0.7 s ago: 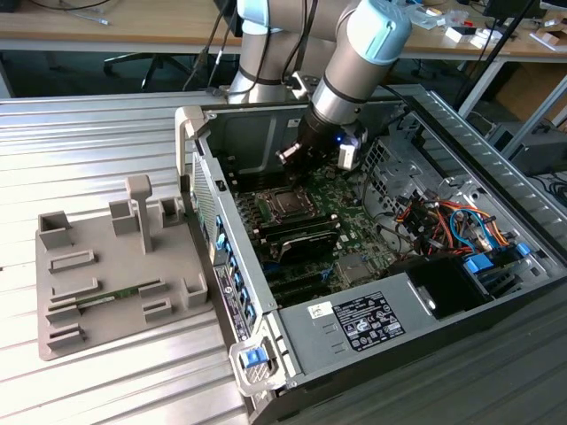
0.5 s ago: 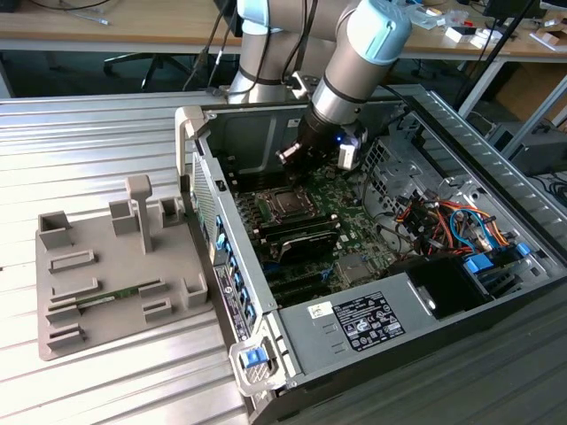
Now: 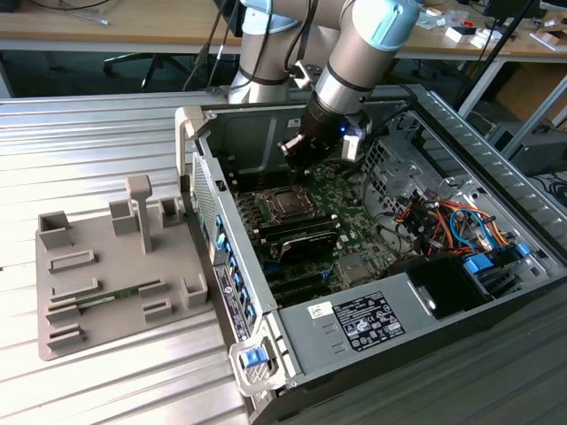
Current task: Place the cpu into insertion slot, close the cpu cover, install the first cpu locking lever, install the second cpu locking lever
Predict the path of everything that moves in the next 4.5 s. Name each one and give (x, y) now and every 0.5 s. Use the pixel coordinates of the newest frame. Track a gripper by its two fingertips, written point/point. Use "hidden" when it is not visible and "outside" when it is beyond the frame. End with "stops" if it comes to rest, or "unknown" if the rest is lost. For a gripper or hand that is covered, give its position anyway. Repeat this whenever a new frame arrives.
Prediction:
gripper: (294, 177)/(294, 177) (295, 176)/(294, 176) (296, 171)/(296, 171) (298, 167)/(297, 167) stops

